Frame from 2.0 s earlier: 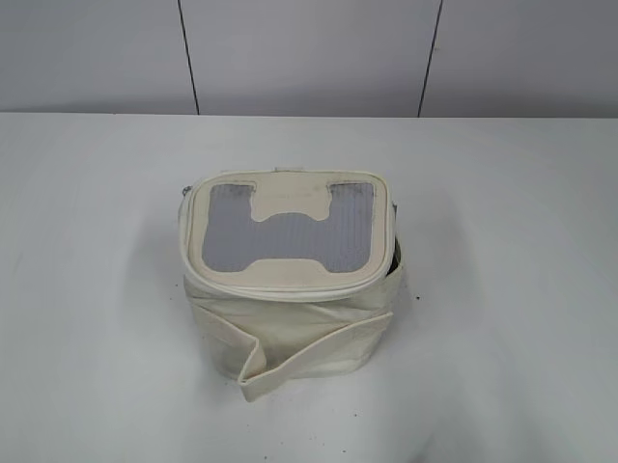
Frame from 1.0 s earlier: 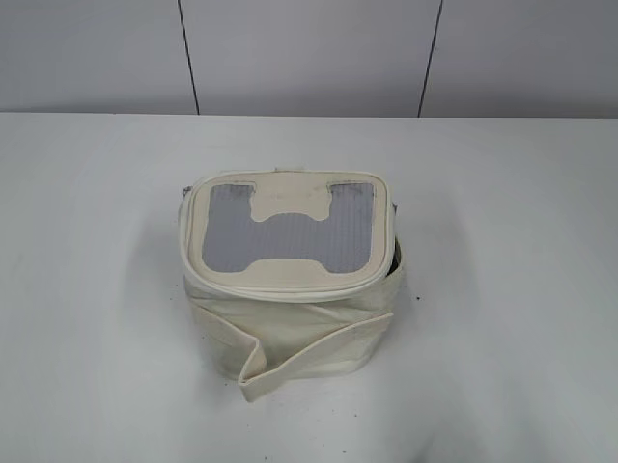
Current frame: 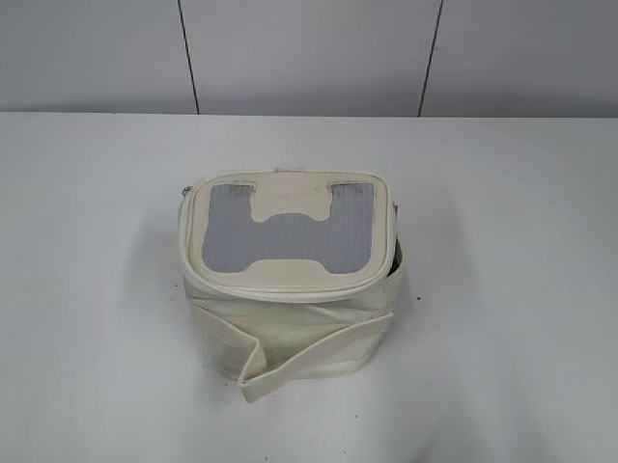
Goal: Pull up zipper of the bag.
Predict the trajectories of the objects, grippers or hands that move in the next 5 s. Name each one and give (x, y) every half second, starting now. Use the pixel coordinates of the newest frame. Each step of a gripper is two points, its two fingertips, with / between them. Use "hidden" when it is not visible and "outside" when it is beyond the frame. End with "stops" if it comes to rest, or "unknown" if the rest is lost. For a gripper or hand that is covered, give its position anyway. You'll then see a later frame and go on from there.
robot's left gripper: outside outside outside/(4, 187) (51, 171)/(73, 174) (127, 207)/(145, 212) (142, 174)/(161, 175) (136, 189)/(156, 189) (136, 189)/(158, 188) (132, 192)/(160, 192) stops
robot's right gripper: outside outside (611, 135)/outside (437, 56)/(463, 32) (263, 89)/(278, 68) (222, 142)/(237, 125) (235, 143)/(252, 130) (244, 151)/(257, 133) (223, 172)/(237, 154) (229, 192)/(245, 173) (234, 185)/(239, 179)

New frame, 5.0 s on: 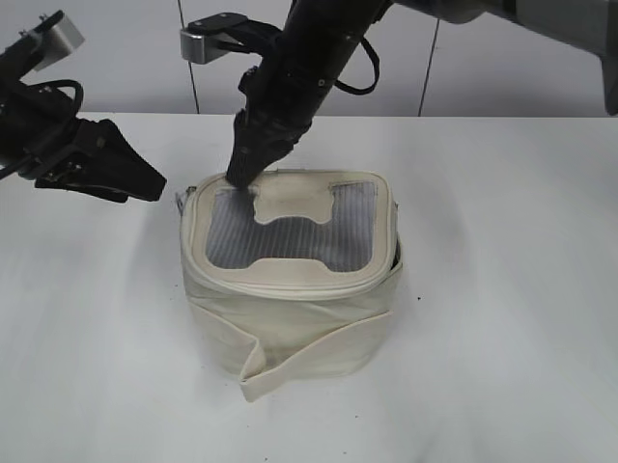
robot's left gripper: (131, 192)/(160, 191) (131, 192)/(158, 193) (133, 170)/(161, 179) (118, 159)/(139, 183) (153, 164)/(169, 195) (183, 196)/(192, 218) (183, 208)/(183, 208) (168, 229)/(168, 229) (140, 200)/(150, 222) (146, 174)/(163, 205) (169, 188)/(186, 216)

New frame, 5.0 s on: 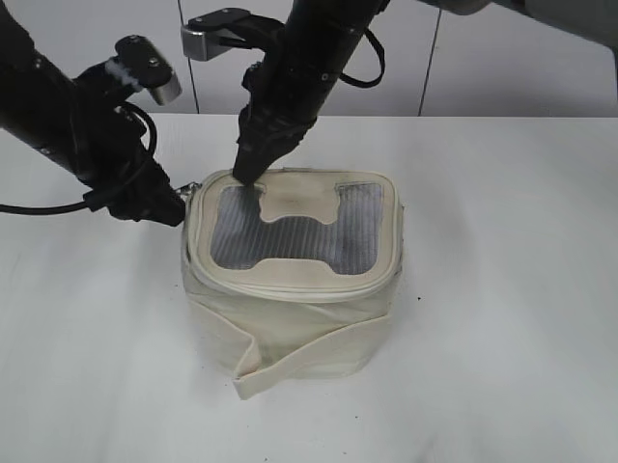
cream fabric bag with mesh lid: (292, 274) (292, 273) (290, 274) (287, 276) (288, 277) (289, 276) (290, 274) (290, 268) (297, 260) (309, 258) (310, 258)
metal ring zipper pull: (183, 196) (189, 188) (178, 194) (168, 197) (165, 197) (167, 198) (171, 205) (168, 222) (183, 269) (271, 291) (312, 285)
metal ring zipper pull: (402, 209) (403, 215) (403, 236) hidden hidden hidden hidden hidden (407, 230) hidden hidden
robot's left gripper: (167, 188)/(184, 216) (190, 200)/(190, 201) (174, 210)/(174, 210) (159, 216)/(159, 216) (156, 217)/(156, 217) (158, 223)/(158, 223) (159, 220)/(159, 220) (149, 246)/(149, 246) (166, 294)/(166, 294) (272, 317)/(272, 317) (324, 306)/(324, 306)
robot's right gripper: (242, 180)/(244, 178) (243, 179)/(244, 177) (242, 179)/(244, 178) (234, 181)/(236, 179) (231, 181)/(233, 179) (239, 179)/(241, 177) (244, 177)/(246, 175) (255, 159)/(257, 158) (269, 152)/(271, 151) stops

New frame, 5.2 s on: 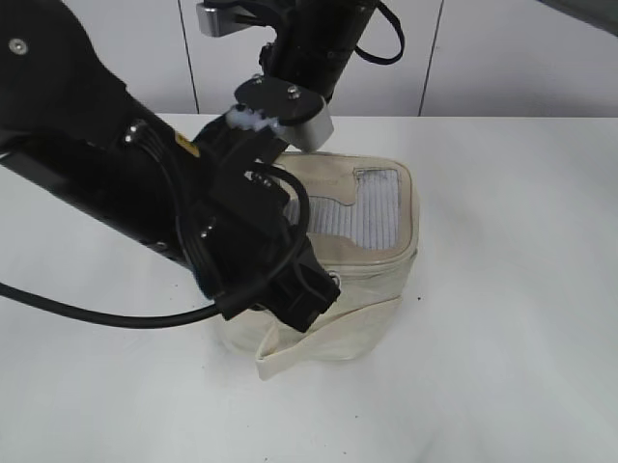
cream fabric bag with mesh lid: (311, 258) (308, 257) (305, 256) (304, 256) (304, 256) (304, 256) (304, 256) (304, 255) (302, 253) (299, 251) (298, 250)
metal ring zipper pull: (331, 282) (319, 288) (286, 306) (281, 305) (276, 303) (275, 302) (276, 302) (278, 302) (282, 297) (287, 291) (293, 290)
robot's left gripper: (334, 302)/(334, 302) (326, 304)/(338, 319) (253, 208)/(274, 237) (196, 142)/(226, 168) (261, 107)/(287, 127) (321, 100)/(339, 119) (348, 122)/(369, 144) (348, 145)/(367, 168) (357, 170)/(358, 171) (332, 156)/(334, 158) (332, 155)/(334, 156)
robot's right gripper: (273, 152)/(275, 150) (276, 150)/(278, 149) (273, 140)/(298, 127) (332, 74)/(361, 62) (427, 108)/(456, 99) (515, 162)/(549, 153) (512, 179)/(547, 173) (510, 178)/(546, 173) (510, 178)/(546, 173) (506, 179)/(541, 174) (447, 215)/(469, 202)

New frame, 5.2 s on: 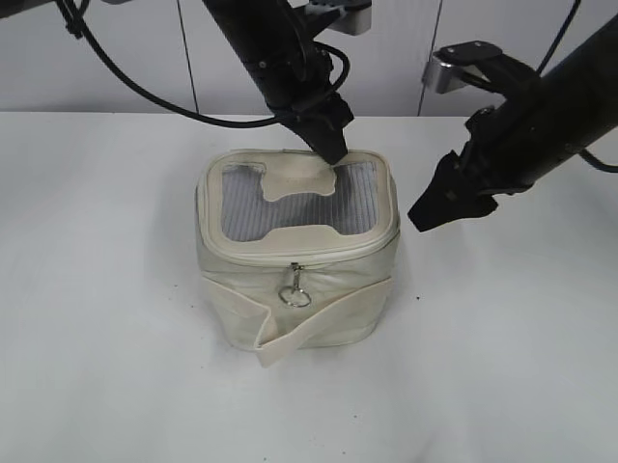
metal ring zipper pull: hidden hidden hidden (400, 199) (414, 219) (405, 243) (338, 278) (316, 293) (315, 299) stops
robot's left gripper: (332, 155)/(334, 156) (332, 155)/(334, 156) (332, 154)/(333, 155) (332, 154)/(333, 155) (332, 154)/(334, 155) (333, 155)/(335, 156) (333, 156)/(335, 157) (332, 158)/(333, 159) (331, 156)/(333, 157) (307, 112)/(322, 122) outside
robot's right gripper: (421, 220)/(441, 206) (389, 223)/(407, 208) (388, 203)/(389, 203) (405, 210)/(406, 209) (426, 223)/(426, 223) (448, 262)/(448, 262) (378, 313)/(378, 313) (285, 301)/(285, 301) (317, 318)/(345, 292) (379, 243)/(425, 222) (521, 195)/(573, 194)

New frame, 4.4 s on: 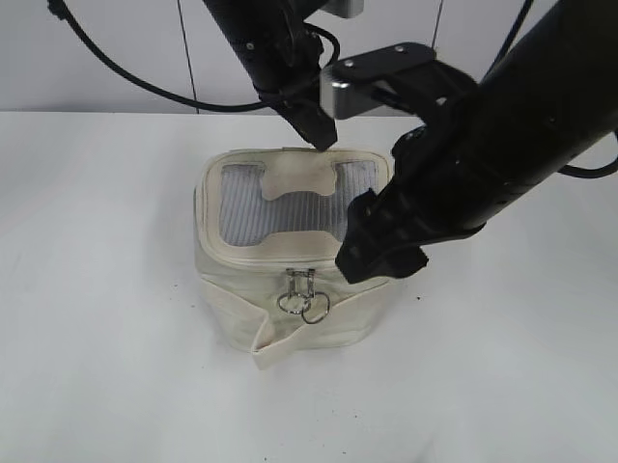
robot's left gripper: (317, 134)/(328, 143) (245, 30)/(265, 42) outside outside outside stops
robot's right gripper: (353, 268)/(397, 239) (484, 203)/(535, 197) outside outside outside stops

